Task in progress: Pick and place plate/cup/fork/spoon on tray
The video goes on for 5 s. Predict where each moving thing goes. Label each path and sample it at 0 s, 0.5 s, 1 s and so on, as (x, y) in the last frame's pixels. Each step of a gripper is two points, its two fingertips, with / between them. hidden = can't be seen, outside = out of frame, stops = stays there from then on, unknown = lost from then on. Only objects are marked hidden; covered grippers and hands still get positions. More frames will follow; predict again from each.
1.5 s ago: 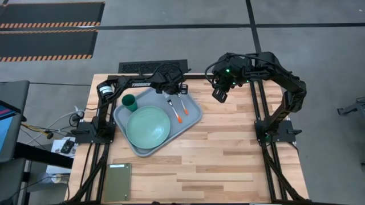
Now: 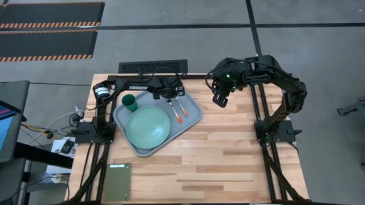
robot's left gripper: (173, 94)/(173, 94) (173, 94)/(175, 94) (173, 78)/(176, 78) (151, 66)/(153, 68) (135, 77)/(136, 79) (139, 96)/(139, 98) (140, 103)/(140, 105) stops
robot's right gripper: (212, 90)/(215, 85) (212, 90)/(215, 85) (209, 88)/(211, 83) (223, 64)/(225, 58) (247, 65)/(246, 59) (242, 77)/(241, 73) (245, 88)/(245, 84) (249, 100)/(247, 97) (230, 113)/(229, 110) stops

